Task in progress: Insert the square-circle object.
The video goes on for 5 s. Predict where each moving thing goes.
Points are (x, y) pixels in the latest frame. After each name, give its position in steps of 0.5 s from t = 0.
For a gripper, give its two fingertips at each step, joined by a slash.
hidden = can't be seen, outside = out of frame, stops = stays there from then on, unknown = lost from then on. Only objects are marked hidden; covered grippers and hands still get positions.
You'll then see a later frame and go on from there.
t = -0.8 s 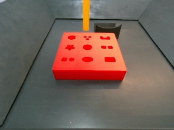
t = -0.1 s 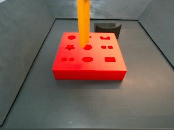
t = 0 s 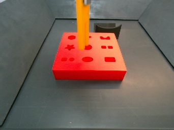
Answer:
orange two-pronged square-circle peg: (83, 20) (79, 27) (72, 31) (69, 32) (66, 33) (66, 35) (65, 34) (65, 36) (64, 41) (66, 49) (67, 54)
gripper: (90, 3)/(76, 1) (83, 17)/(75, 13) (73, 23)/(69, 17) (68, 24)/(70, 18) (63, 25)/(66, 19) (63, 26)/(66, 20) (62, 26)/(65, 20) (62, 29)/(65, 23) (59, 31)/(62, 25) (63, 43)/(66, 36) (64, 49)/(67, 42)

